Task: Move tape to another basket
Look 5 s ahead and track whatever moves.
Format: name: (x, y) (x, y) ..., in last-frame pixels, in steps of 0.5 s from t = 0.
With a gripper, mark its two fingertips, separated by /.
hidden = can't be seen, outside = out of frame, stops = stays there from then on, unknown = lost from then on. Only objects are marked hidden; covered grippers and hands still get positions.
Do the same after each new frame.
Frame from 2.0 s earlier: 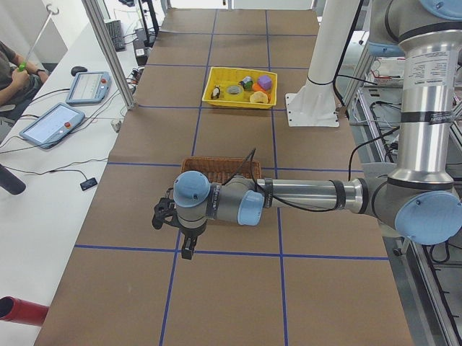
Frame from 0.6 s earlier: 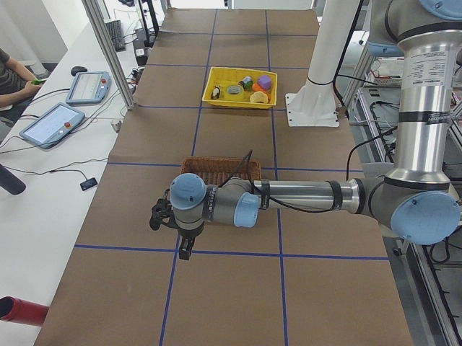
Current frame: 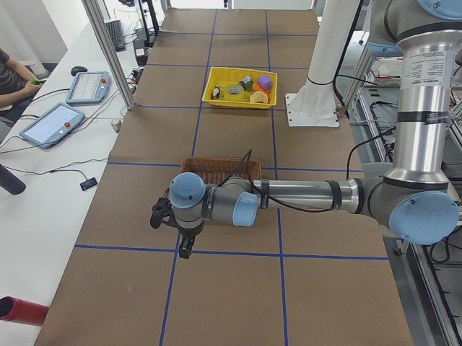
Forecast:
robot's left gripper: (187, 251)/(195, 226) (185, 249)/(193, 224) (185, 246)/(194, 222) (185, 243)/(195, 220) (181, 240)/(191, 217) stops
robot's right gripper: (225, 11)/(223, 5) (225, 13)/(224, 8) (225, 19)/(222, 14) (218, 37)/(215, 31) (222, 58)/(219, 52) (225, 77)/(221, 71) (228, 85)/(223, 79) (231, 88)/(226, 82) (233, 90)/(228, 84) (232, 90)/(231, 88) (231, 86)/(230, 85)

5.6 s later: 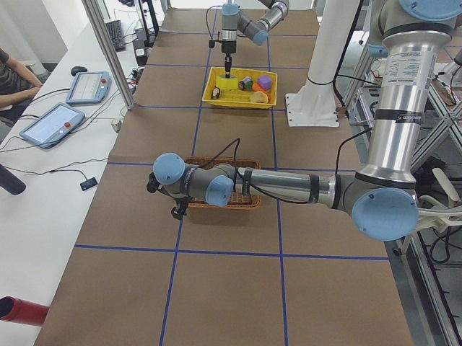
yellow tape roll: (227, 81) (226, 78) (225, 75) (224, 72) (225, 70) (227, 68) (232, 68) (237, 68) (240, 69) stops
robot's left gripper: (184, 215)/(194, 193) (184, 176)/(192, 156) (188, 146)/(192, 126) (193, 133)/(195, 113) (208, 109)/(203, 89) (222, 88)/(214, 71) (226, 79)/(217, 64) (229, 78)/(220, 63) (239, 79)/(229, 65) (240, 75)/(229, 62) (240, 73)/(230, 62)
robot's right gripper: (227, 80)/(227, 79) (226, 76)/(226, 77) (225, 76)/(225, 77) (224, 77)/(224, 78) (224, 75)/(224, 77) (227, 71)/(228, 74) (231, 73)/(232, 76) (239, 76)/(241, 79) (242, 75)/(243, 78) (243, 77)/(245, 80) (247, 79)/(249, 82)

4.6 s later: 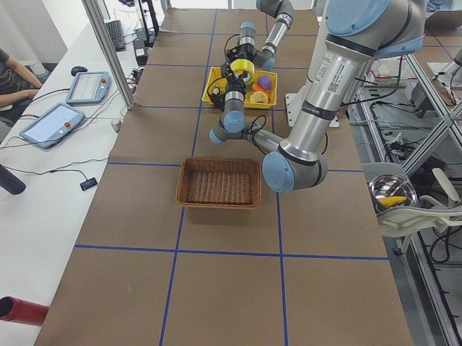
yellow tape roll: (242, 71) (242, 71) (242, 71) (237, 76) (225, 86) (212, 99) (196, 122) (180, 144) (186, 160) (201, 173) (212, 184)
robot's left gripper: (240, 75)/(229, 62) (240, 73)/(230, 62) (238, 69)/(233, 64) (237, 70)/(234, 67) (233, 77)/(231, 73) (209, 96)/(208, 92) (183, 130)/(183, 125) (176, 141)/(177, 136) (193, 158)/(193, 153) (209, 172)/(209, 168) (211, 177)/(211, 173)
robot's right gripper: (244, 78)/(246, 80) (247, 79)/(249, 82) (247, 78)/(249, 81) (241, 67)/(248, 79) (232, 58)/(237, 71) (220, 51)/(220, 60) (215, 44)/(213, 47) (211, 36)/(208, 32) (212, 28)/(208, 22) (217, 26)/(214, 20) (218, 25)/(215, 20)

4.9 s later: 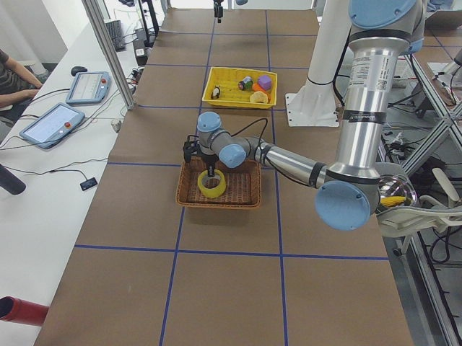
robot's left gripper: (211, 176)/(211, 172) (213, 179)/(213, 175) (212, 181)/(212, 175) (209, 171)/(209, 159) (198, 189)/(205, 171) (182, 229)/(191, 207) (184, 237)/(190, 213) (190, 238)/(194, 213) (194, 241)/(199, 216) (192, 237)/(197, 212) (192, 235)/(196, 210)
robot's right gripper: (218, 25)/(215, 20) (219, 26)/(215, 20) (219, 26)/(215, 21) (219, 23)/(216, 18) (220, 14)/(217, 9) stops

